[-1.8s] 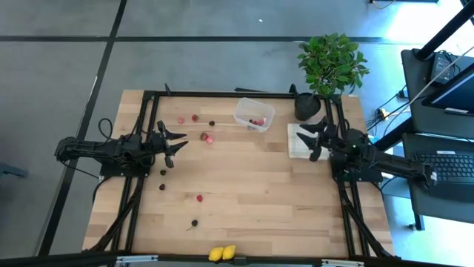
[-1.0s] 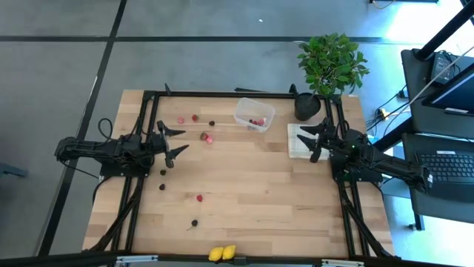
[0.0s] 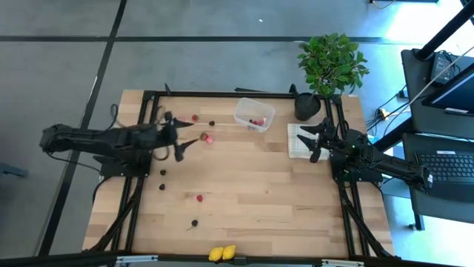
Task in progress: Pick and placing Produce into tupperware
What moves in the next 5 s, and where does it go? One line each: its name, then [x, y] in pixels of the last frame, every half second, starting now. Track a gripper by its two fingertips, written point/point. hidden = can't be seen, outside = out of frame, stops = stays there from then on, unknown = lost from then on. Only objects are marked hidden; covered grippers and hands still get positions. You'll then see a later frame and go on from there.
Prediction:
robot's left gripper: [194, 124]/[199, 138] [209, 113]/[213, 126] [212, 115]/[214, 127] [213, 117]/[215, 129] [211, 117]/[213, 128] [211, 117]/[214, 128] [212, 118]/[215, 129] [212, 120]/[214, 130] [210, 122]/[212, 130] [212, 124]/[212, 128] [214, 125]/[214, 129]

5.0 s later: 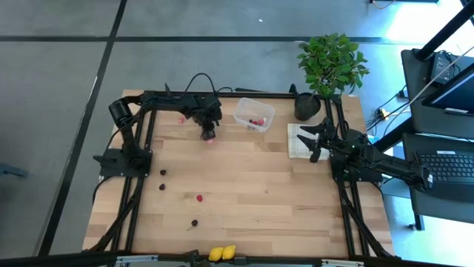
robot's left gripper: [212, 125]/[213, 129] [240, 116]/[241, 120] [253, 108]/[253, 112] [248, 109]/[249, 113] [249, 102]/[250, 106] [250, 106]/[251, 110] [247, 111]/[248, 115] stops

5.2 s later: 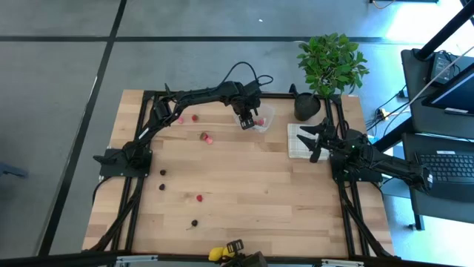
robot's left gripper: [247, 114]/[248, 118] [247, 114]/[248, 118] [247, 114]/[248, 118] [247, 114]/[248, 118] [247, 113]/[249, 118] [247, 110]/[248, 115] [234, 101]/[235, 104] [219, 108]/[221, 117] [216, 114]/[218, 126] [209, 130]/[211, 141] [211, 133]/[212, 144]

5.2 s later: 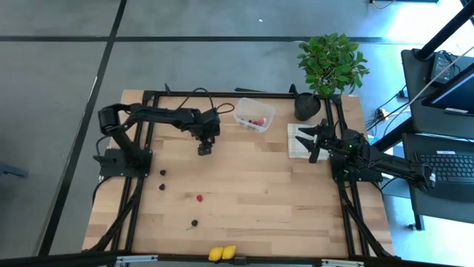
robot's left gripper: [210, 136]/[211, 147] [210, 139]/[211, 147] [210, 140]/[211, 145] [213, 142]/[214, 146] [245, 128]/[245, 132] [256, 101]/[257, 106] [255, 108]/[256, 112] [250, 115]/[251, 118] stops

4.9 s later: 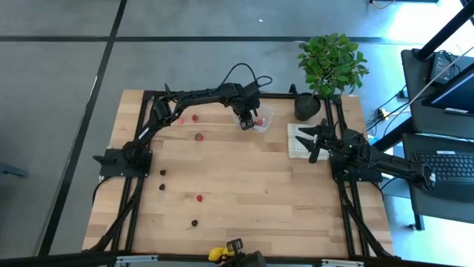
robot's left gripper: [247, 115]/[248, 118] [247, 115]/[248, 118] [247, 115]/[248, 118] [247, 114]/[248, 119] [249, 107]/[250, 111] [232, 100]/[233, 103] [207, 115]/[209, 125] [201, 129]/[201, 138] [201, 133]/[201, 141] stops

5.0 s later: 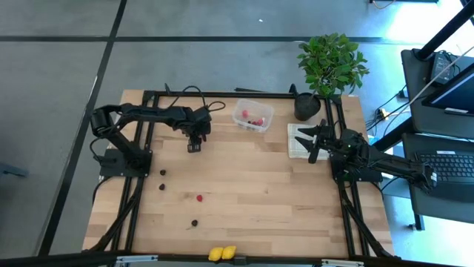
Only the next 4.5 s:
red strawberry with green top: [199, 137] [201, 137] [201, 138] [207, 133] [222, 121] [234, 117] [245, 118] [253, 120] stops
robot's left gripper: [200, 134]/[200, 141] [200, 134]/[200, 142] [200, 136]/[200, 141] [200, 136]/[200, 141] [220, 127]/[220, 132] [245, 109]/[246, 114] [252, 114]/[252, 119] [249, 115]/[249, 120] stops

